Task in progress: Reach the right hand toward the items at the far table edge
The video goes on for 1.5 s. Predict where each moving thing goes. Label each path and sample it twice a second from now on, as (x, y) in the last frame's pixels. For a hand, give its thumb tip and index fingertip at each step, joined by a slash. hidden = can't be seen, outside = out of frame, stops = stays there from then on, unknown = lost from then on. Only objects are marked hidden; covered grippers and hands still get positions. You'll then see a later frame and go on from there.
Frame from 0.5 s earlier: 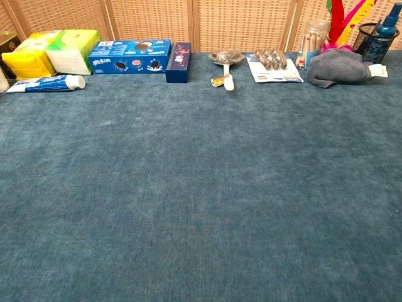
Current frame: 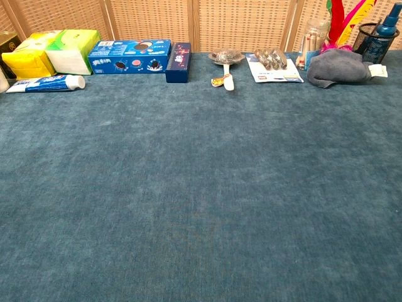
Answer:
right five-fingered robot hand: outside (356, 82)/(384, 47) (313, 111)/(321, 63) (273, 131)/(271, 83)

